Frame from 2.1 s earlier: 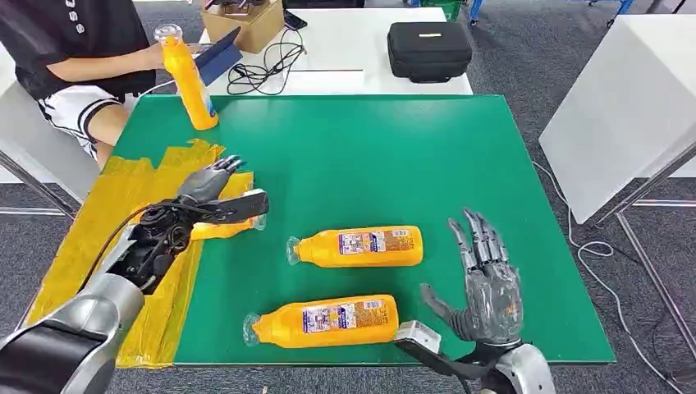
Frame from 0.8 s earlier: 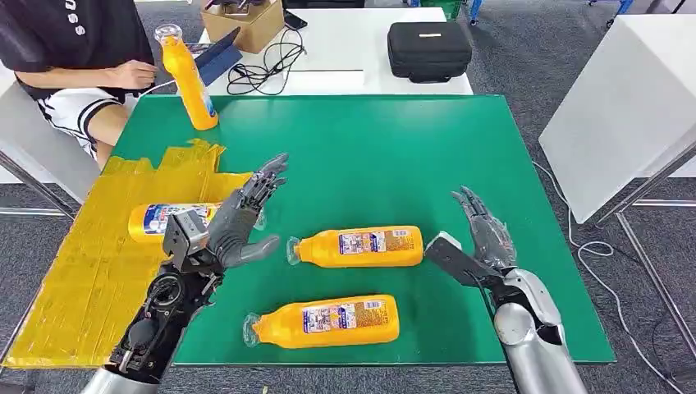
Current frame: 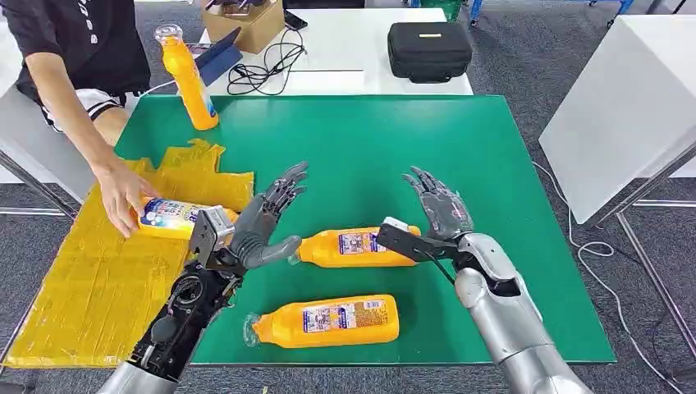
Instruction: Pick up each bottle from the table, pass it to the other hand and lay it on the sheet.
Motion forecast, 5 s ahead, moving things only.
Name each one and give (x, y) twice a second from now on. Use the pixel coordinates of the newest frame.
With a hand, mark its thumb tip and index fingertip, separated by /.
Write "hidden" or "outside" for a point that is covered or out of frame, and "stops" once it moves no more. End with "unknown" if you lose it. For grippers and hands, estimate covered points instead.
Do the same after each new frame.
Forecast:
orange juice bottle: (196, 221) (120, 140) (142, 87) stops
orange juice bottle: (358, 247) (358, 247) (358, 247) (358, 246) (359, 245) (368, 234) (391, 206) (413, 177) (382, 183) (351, 190) (320, 199)
left robot hand: (300, 239)/(308, 164) (306, 233)/(313, 161) (310, 226)/(316, 156) (312, 227)/(317, 158) (313, 227)/(318, 161) (311, 230)/(316, 164) (304, 236)/(311, 168) (297, 242)/(306, 172) (309, 241)/(315, 173) (318, 239)/(322, 173) (314, 233)/(315, 167)
right robot hand: (394, 231)/(403, 175) (361, 239)/(369, 185) (346, 261)/(349, 211) (351, 261)/(356, 217) (356, 261)/(362, 222) (368, 253)/(379, 218) (392, 233)/(409, 199) (415, 212)/(439, 180) (386, 223)/(408, 182) (358, 233)/(376, 185) (335, 241)/(344, 189)
human hand on the left: (153, 196)/(135, 231) (130, 107)/(122, 126) (144, 112)/(160, 133) (139, 104)/(150, 121) (134, 96)/(141, 110) (130, 91)/(135, 103) (130, 91)/(135, 103) (130, 91)/(135, 103) (156, 69)/(169, 74) (177, 51)/(197, 50) (182, 50)/(202, 47)

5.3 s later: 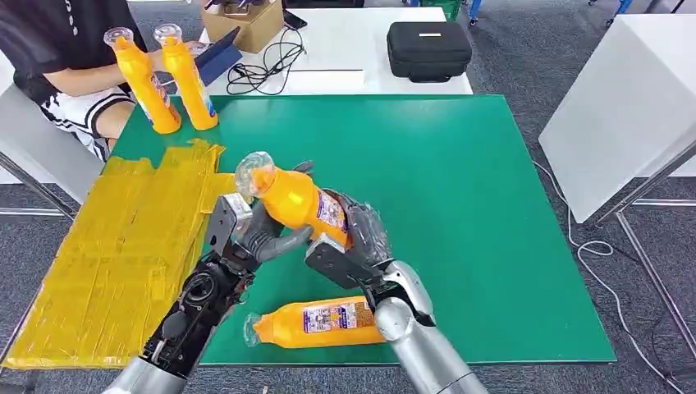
orange juice bottle: (301, 205) (288, 204) (275, 207) (266, 208) (257, 210) (247, 200) (242, 189) (254, 173) (256, 173) (227, 189) (205, 204)
left robot hand: (311, 230)/(311, 163) (302, 226)/(303, 162) (294, 226)/(293, 164) (285, 225)/(282, 175) (276, 223)/(272, 185) (265, 209)/(259, 174) (259, 197)/(249, 161) (271, 199)/(258, 150) (264, 205)/(281, 155) (237, 216)/(252, 171) (217, 224)/(230, 187)
right robot hand: (321, 246)/(325, 192) (307, 244)/(313, 192) (296, 246)/(301, 195) (288, 246)/(290, 194) (281, 246)/(280, 193) (312, 255)/(318, 189) (344, 263)/(357, 187) (379, 268)/(403, 194) (404, 276)/(437, 201) (405, 283)/(438, 210) (403, 286)/(436, 213)

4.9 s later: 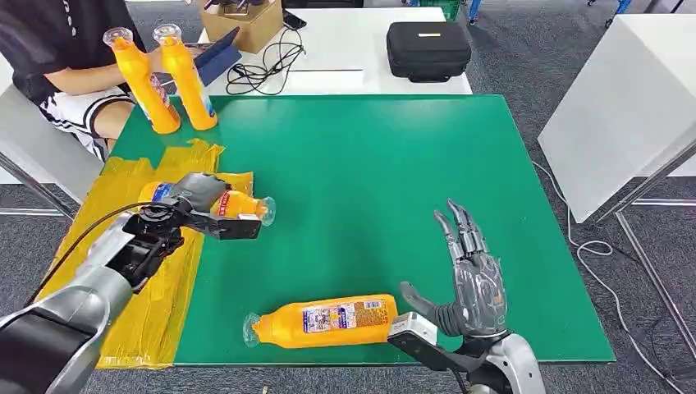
orange juice bottle: (204, 202) (207, 210) (200, 212) (200, 213) (196, 220) (203, 212) (204, 219) (204, 225) stops
orange juice bottle: (325, 322) (325, 322) (325, 322) (325, 322) (325, 322) (325, 322) (325, 322) (325, 322) (325, 320) (323, 312) (321, 308)
left robot hand: (217, 223)/(229, 185) (217, 227)/(231, 193) (217, 231)/(227, 192) (217, 232)/(224, 192) (214, 236)/(217, 195) (238, 222)/(233, 171) (264, 213)/(260, 162) (276, 202)/(288, 144) (283, 203)/(283, 134) (273, 210)/(276, 143) (272, 214)/(272, 152)
right robot hand: (403, 285)/(436, 212) (402, 290)/(435, 217) (401, 297)/(433, 225) (400, 298)/(433, 226) (401, 297)/(435, 225) (398, 301)/(429, 229) (398, 302)/(430, 230) (393, 308)/(411, 237) (370, 326)/(359, 259) (368, 329)/(341, 272) (369, 325)/(346, 264)
human hand on the left: (185, 50)/(203, 47) (183, 51)/(199, 48) (181, 52)/(196, 50) (181, 52)/(196, 51) (181, 52)/(198, 52) (145, 67)/(147, 83) (98, 123)/(84, 155) (127, 139)/(119, 153) (133, 140)/(128, 156) stops

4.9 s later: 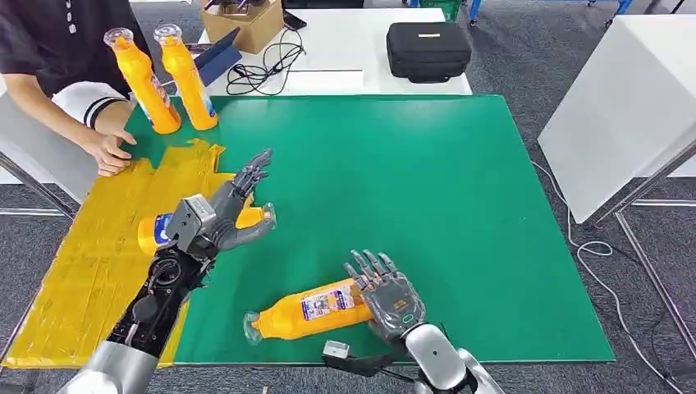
orange juice bottle: (204, 226) (204, 226) (202, 226) (190, 227) (143, 213) (110, 128) (100, 103) stops
orange juice bottle: (321, 308) (320, 308) (320, 308) (314, 304) (311, 297) (313, 275) (401, 221) (452, 213) (431, 215) (404, 209) (376, 206)
left robot hand: (272, 214)/(271, 151) (276, 216)/(277, 152) (285, 220)/(287, 147) (291, 209)/(293, 137) (294, 204)/(295, 133) (299, 204)/(299, 134) (291, 218)/(292, 147) (288, 220)/(294, 149) (301, 226)/(306, 157) (323, 257)/(332, 175) (330, 271)/(337, 181)
right robot hand: (369, 325)/(346, 264) (368, 326)/(346, 265) (365, 329)/(344, 270) (357, 322)/(332, 273) (353, 314)/(332, 270) (347, 299)/(336, 255) (406, 270)/(428, 227) (423, 263)/(470, 241) (408, 266)/(453, 237) (393, 261)/(431, 220) (372, 257)/(403, 210)
human hand on the left: (136, 141)/(130, 158) (136, 143)/(131, 158) (137, 145)/(133, 160) (155, 194)/(131, 216) (128, 182)/(111, 213) (115, 149)/(119, 165) (109, 74)/(116, 89) (161, 52)/(177, 56) (174, 50)/(191, 51) (174, 48)/(193, 44) (177, 50)/(199, 47)

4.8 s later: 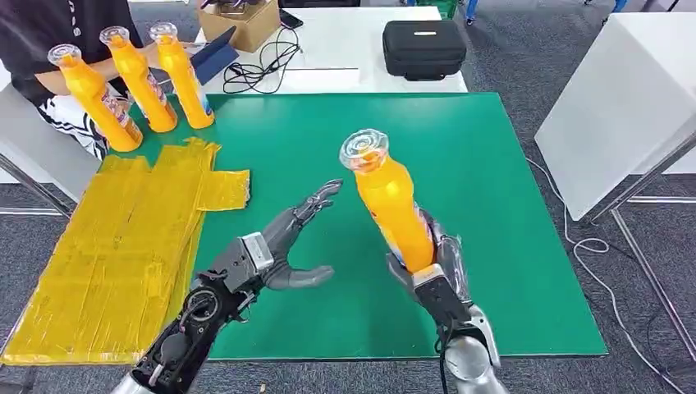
orange juice bottle: (393, 207) (352, 206) (325, 222) (298, 237) (288, 245) (293, 254) (284, 264) (254, 274) (223, 277) (208, 251) (192, 225)
left robot hand: (333, 271)/(343, 182) (326, 270)/(329, 181) (318, 269)/(323, 191) (309, 269)/(317, 202) (306, 270)/(311, 215) (310, 281)/(314, 225) (300, 288)/(306, 232) (272, 299)/(270, 243) (244, 304)/(235, 248) (227, 274)/(226, 225) (209, 244)/(217, 202)
right robot hand: (388, 257)/(419, 210) (347, 258)/(378, 211) (327, 271)/(350, 222) (306, 284)/(322, 232) (298, 290)/(312, 236) (302, 301)/(320, 234) (343, 319)/(370, 243) (382, 327)/(419, 252) (409, 330)/(455, 258) (402, 330)/(445, 258) (395, 330)/(435, 259)

